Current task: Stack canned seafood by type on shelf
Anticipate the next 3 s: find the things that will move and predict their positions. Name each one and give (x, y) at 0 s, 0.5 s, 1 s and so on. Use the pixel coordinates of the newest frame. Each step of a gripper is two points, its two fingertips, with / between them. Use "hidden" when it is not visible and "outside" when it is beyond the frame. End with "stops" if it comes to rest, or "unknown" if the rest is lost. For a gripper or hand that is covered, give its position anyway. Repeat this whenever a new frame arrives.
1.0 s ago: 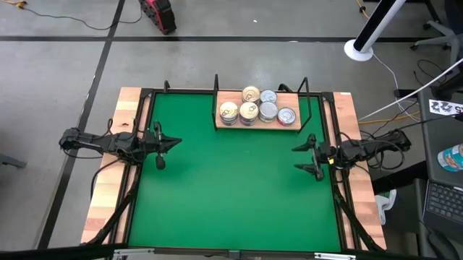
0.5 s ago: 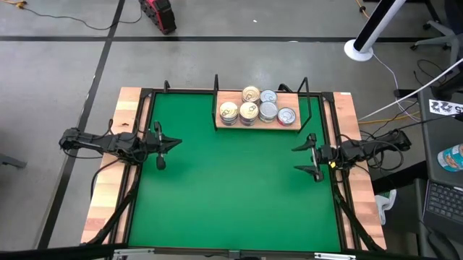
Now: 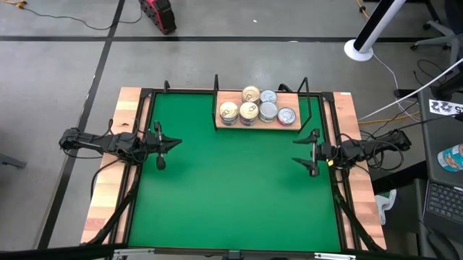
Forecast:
robot's right gripper: (292, 160)/(292, 144) (291, 147)/(296, 133) stops

